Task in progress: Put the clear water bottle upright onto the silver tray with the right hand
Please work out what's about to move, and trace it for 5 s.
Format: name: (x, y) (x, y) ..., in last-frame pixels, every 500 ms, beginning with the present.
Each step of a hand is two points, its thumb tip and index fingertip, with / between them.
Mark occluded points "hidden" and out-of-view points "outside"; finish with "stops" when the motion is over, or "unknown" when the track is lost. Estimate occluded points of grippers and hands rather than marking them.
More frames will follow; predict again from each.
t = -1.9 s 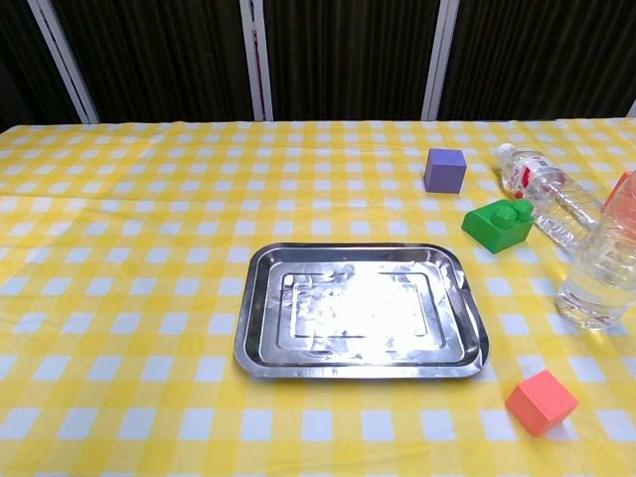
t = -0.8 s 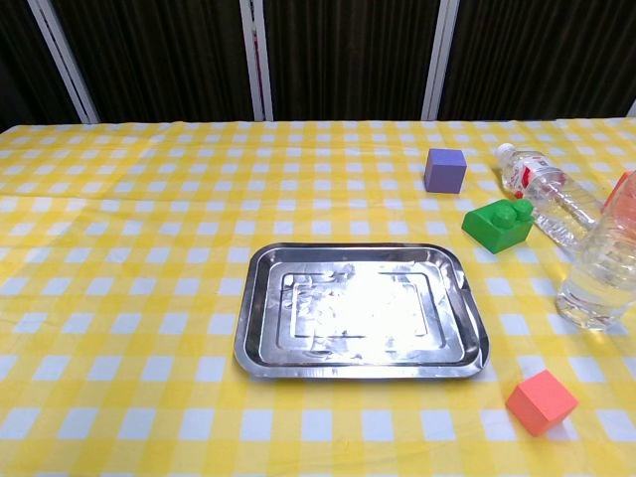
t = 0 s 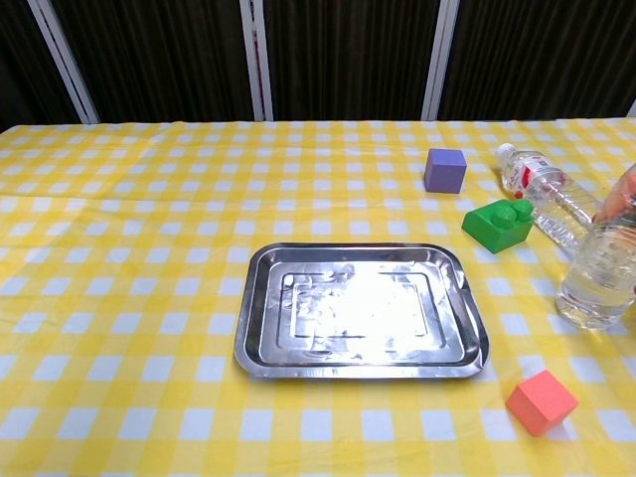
clear water bottle: (627, 236) (623, 218) (627, 193) (533, 162) (482, 129) (509, 0) (539, 94) (542, 106) (584, 21) (581, 63) (519, 139)
right robot hand: (634, 243)/(604, 213) (589, 216)/(596, 189) (593, 183)/(599, 159) (480, 160)/(485, 136) (428, 127)/(437, 106) outside (482, 118)/(482, 99) (482, 106)/(482, 88) outside (515, 91)/(504, 81) (460, 122)/(458, 107)

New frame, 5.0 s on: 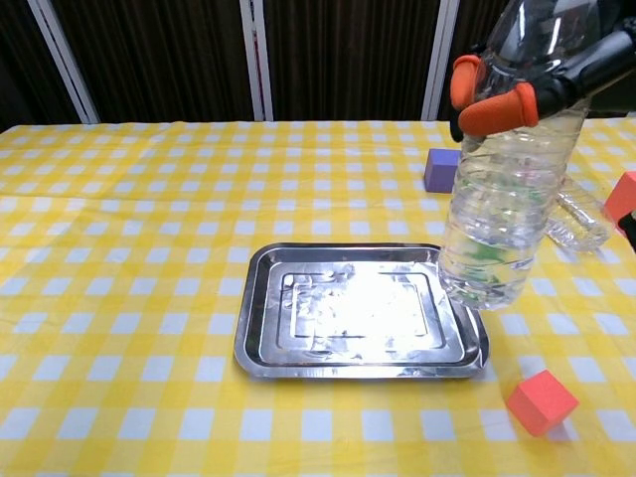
clear water bottle: (519, 139) (590, 137) (634, 80) (565, 89) (595, 73) (612, 107) (477, 190) (343, 205) (410, 184) (411, 204) (426, 231)
right robot hand: (460, 122)/(458, 107) (534, 135)/(531, 121) outside (536, 64)/(529, 52) (550, 53)/(550, 40) outside (424, 188)/(423, 166) (285, 203)/(297, 184) (360, 181)/(371, 164) (365, 202)/(375, 183) (382, 230)/(389, 208)

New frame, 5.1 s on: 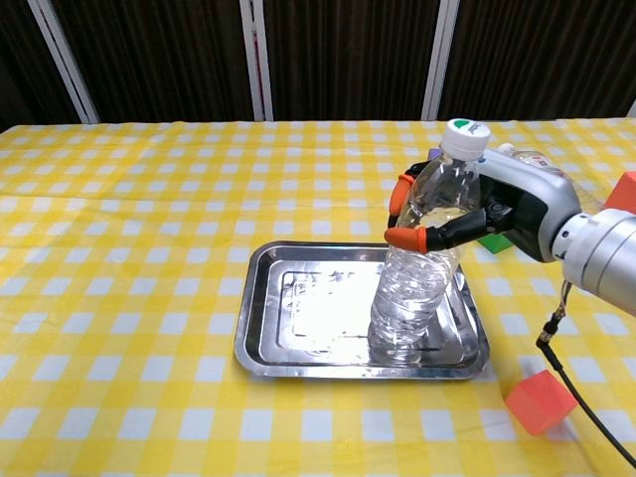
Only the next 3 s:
clear water bottle: (429, 236) (417, 244) (398, 247) (417, 244) (438, 243) stops
small red cube: (542, 402) (540, 404) (531, 407) (530, 408) (539, 408) stops
right robot hand: (386, 236)/(393, 214) (369, 275)/(369, 234) (360, 305)/(342, 209) (401, 295)/(389, 195) (490, 287)/(465, 188) (585, 278)/(542, 166) outside

